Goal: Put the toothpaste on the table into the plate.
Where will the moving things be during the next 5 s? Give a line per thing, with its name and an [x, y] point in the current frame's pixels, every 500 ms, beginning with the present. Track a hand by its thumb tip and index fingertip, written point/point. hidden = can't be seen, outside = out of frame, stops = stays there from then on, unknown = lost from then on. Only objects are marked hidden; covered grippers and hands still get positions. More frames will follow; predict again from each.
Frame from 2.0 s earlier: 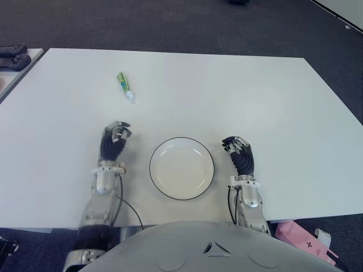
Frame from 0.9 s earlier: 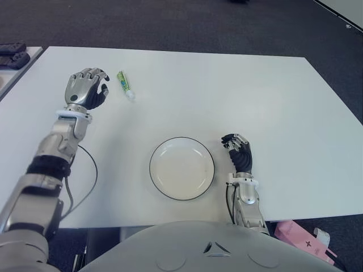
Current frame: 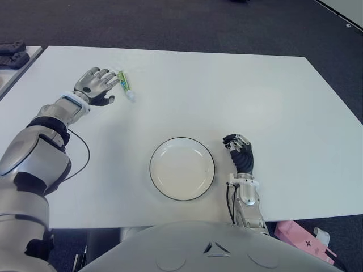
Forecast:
green toothpaste tube: [126, 87] [126, 87] [126, 87] [126, 87] [126, 86] [120, 85] [117, 85] stops
left robot hand: [113, 96]/[119, 80] [117, 101]/[124, 88] [120, 109]/[132, 100] [123, 112]/[135, 106] [124, 115]/[136, 105] [131, 114]/[134, 101] [136, 110]/[131, 96] [139, 103]/[127, 92] [142, 96]/[124, 88] [145, 100]/[125, 90] [137, 99]/[122, 90]

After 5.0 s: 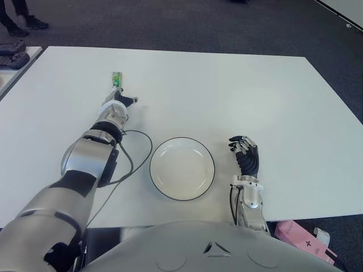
left robot hand: [137, 99]/[122, 90] [126, 99]/[117, 89] [126, 96]/[114, 89] [126, 93]/[112, 89] [121, 88]/[107, 86] [116, 87]/[104, 89] [112, 86]/[101, 90] [113, 87]/[103, 90] [123, 93]/[119, 97] [132, 99]/[134, 104] [139, 104]/[144, 110]

